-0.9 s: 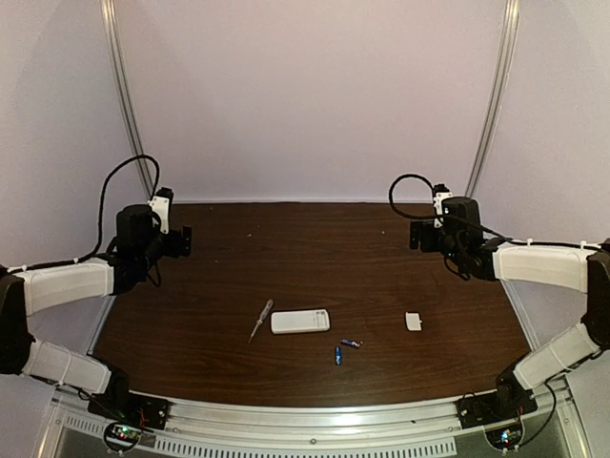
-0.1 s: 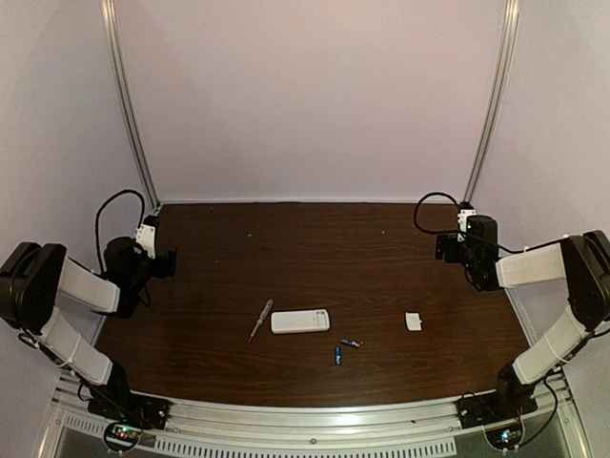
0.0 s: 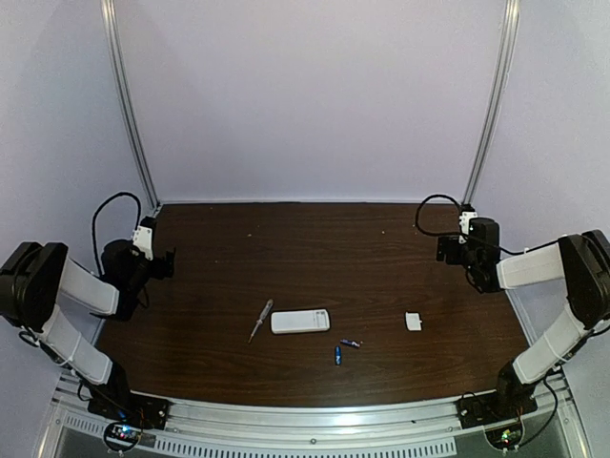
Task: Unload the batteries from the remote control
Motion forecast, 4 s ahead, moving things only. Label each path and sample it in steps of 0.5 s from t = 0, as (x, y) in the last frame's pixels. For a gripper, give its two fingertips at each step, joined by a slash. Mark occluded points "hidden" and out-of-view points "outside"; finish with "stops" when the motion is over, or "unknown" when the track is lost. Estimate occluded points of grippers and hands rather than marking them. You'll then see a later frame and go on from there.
right gripper: (438, 239)/(439, 250) (438, 241)/(441, 250) (438, 242)/(444, 250) (445, 242)/(452, 252) stops

